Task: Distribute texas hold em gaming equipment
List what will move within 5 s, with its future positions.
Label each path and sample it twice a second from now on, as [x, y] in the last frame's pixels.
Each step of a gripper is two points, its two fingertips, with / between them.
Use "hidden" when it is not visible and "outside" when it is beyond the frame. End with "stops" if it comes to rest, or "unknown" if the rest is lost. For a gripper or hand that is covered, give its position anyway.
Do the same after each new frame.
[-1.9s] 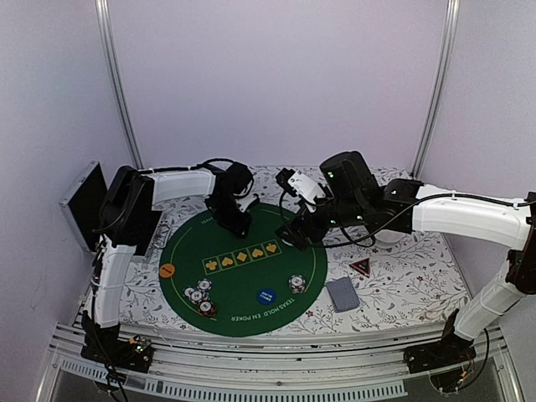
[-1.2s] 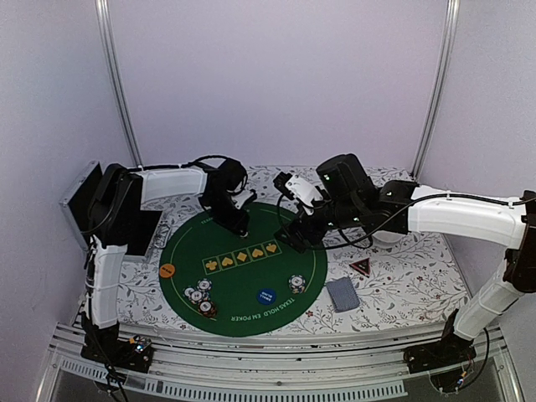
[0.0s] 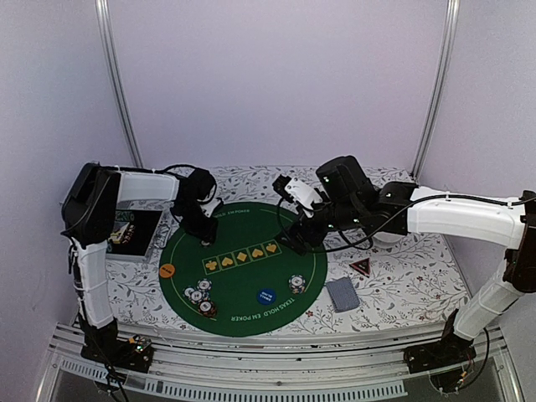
small white poker chip: [205, 242] [175, 253] [168, 256] stops
blue-backed card deck: [343, 294] [343, 294] [343, 294] [343, 294] [343, 294] [343, 294] [343, 294] [341, 295] [341, 296] [337, 285] hidden
robot's left gripper: [201, 239]/[211, 243] [169, 251]/[179, 254] [151, 215]/[175, 217] [126, 198]/[151, 192] [128, 183]/[153, 176] [170, 184]/[194, 184] [173, 189]/[198, 190] [171, 192]/[195, 192] [172, 192]/[195, 192] [218, 204]/[234, 205] [250, 235]/[256, 232]
robot's right gripper: [275, 240]/[296, 212] [283, 247]/[303, 218] [291, 239]/[311, 210] [319, 216]/[346, 197] [323, 247]/[355, 238] [325, 297]/[358, 287] [328, 306]/[361, 295] [328, 307]/[355, 297] [329, 306]/[348, 298] [323, 290]/[341, 280] [269, 262]/[283, 246]

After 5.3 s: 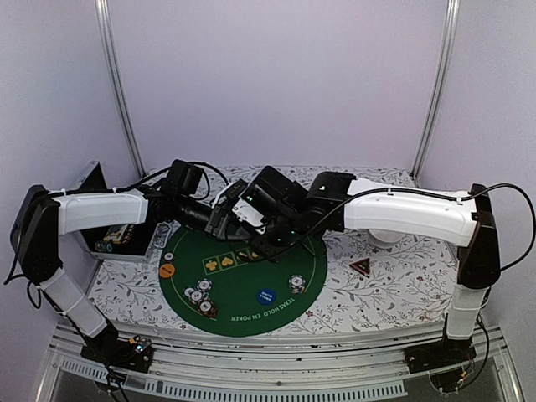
blue-backed card deck: hidden [244, 243] [247, 235] [244, 226] [244, 225] [249, 227] [244, 227] [241, 235] [240, 233] stops
robot's left gripper: [251, 239]/[255, 236] [250, 241]/[251, 241] [244, 234]/[244, 234] [237, 221]/[237, 222] [235, 221]/[234, 222] [214, 184]/[219, 234] [244, 204]/[239, 252] [244, 211]/[240, 256] [242, 215]/[237, 260] [238, 217]/[236, 249] [237, 222]/[235, 247]
robot's right gripper: [254, 253]/[265, 236] [250, 258]/[259, 240] [250, 248]/[271, 215] [252, 234]/[265, 222] [245, 232]/[246, 231] [256, 234]/[258, 233] [246, 244]/[249, 244] [245, 243]/[248, 242] [241, 240]/[243, 239] [239, 237]/[241, 237] [237, 237]/[243, 236]

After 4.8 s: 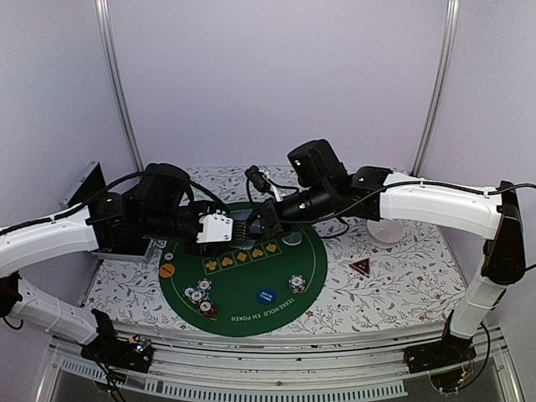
blue-backed card deck: [239, 229] [238, 232] [237, 234] [236, 235] [235, 237] stops
robot's left gripper: [237, 220]/[235, 247] [236, 222]/[235, 247] [235, 225]/[233, 249] [234, 228]/[233, 251] [234, 231]/[233, 254] [234, 231]/[235, 252] [235, 229]/[235, 250] [237, 218]/[237, 262] [240, 231]/[239, 259] [239, 229]/[239, 253] [238, 230]/[238, 252]
robot's right gripper: [237, 237]/[243, 236] [234, 236]/[244, 235] [233, 234]/[246, 233] [235, 235]/[250, 234] [235, 234]/[252, 233] [236, 233]/[252, 233] [235, 239]/[244, 240] [239, 241]/[241, 242] [238, 239]/[241, 239] [238, 236]/[248, 235] [250, 234]/[263, 233]

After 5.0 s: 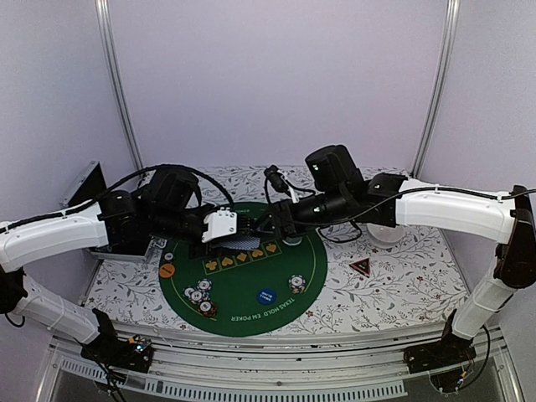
blue-backed card deck: [236, 240] [236, 240] [236, 239] [235, 238] [234, 236] [229, 228] [217, 219] [211, 216] [207, 215] [204, 214] [200, 212]
blue-backed playing card: hidden hidden [245, 232] [253, 224] [269, 211] [299, 207] [275, 220] [253, 235] [234, 242] [215, 249] [196, 246]
robot's left gripper: [238, 230]/[238, 252] [237, 231]/[237, 252] [237, 232]/[237, 251] [238, 230]/[238, 249] [236, 230]/[237, 248] [229, 225]/[232, 242] [212, 217]/[218, 232] [208, 216]/[214, 231] [204, 216]/[211, 231] [200, 214]/[207, 228] [195, 212]/[203, 226]
robot's right gripper: [250, 234]/[263, 233] [256, 236]/[261, 235] [257, 237]/[258, 237] [261, 226]/[261, 226] [287, 214]/[288, 214] [321, 207]/[321, 207] [281, 219]/[281, 219] [268, 246]/[268, 246] [261, 258]/[261, 257] [227, 251]/[227, 251] [205, 251]/[205, 252]

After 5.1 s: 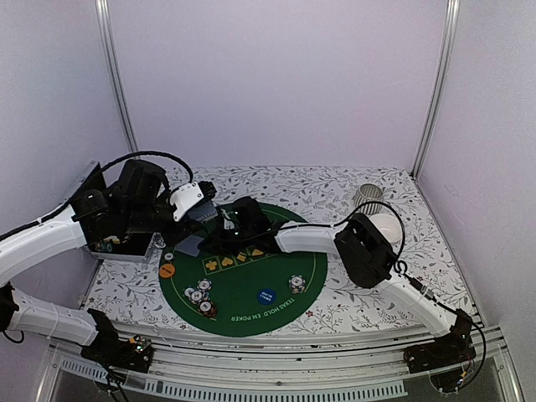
robot's right gripper: [198, 249]/[198, 249] [192, 240]/[193, 241] [190, 235]/[200, 241] [196, 199]/[220, 203] [222, 188]/[238, 182] [203, 207]/[216, 200] [207, 207]/[221, 202] [211, 207]/[222, 202] [212, 204]/[215, 202] [215, 202]/[216, 202] [219, 195]/[219, 195]

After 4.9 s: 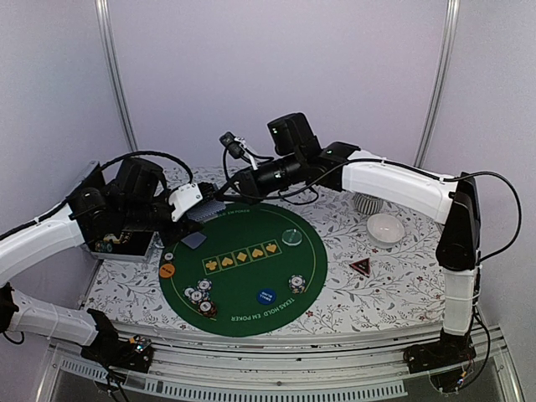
blue-backed playing card: [208, 206] [246, 209] [292, 215] [318, 238] [325, 262] stops
robot's right gripper: [217, 197]/[217, 197] [228, 185]/[228, 185] [305, 182]/[305, 182] [330, 246]/[331, 246] [334, 260]/[344, 264] [272, 200]/[300, 201] [211, 208]/[228, 200] [204, 213]/[220, 205] [210, 210]/[225, 201] [214, 209]/[219, 206] [220, 206]/[221, 205]

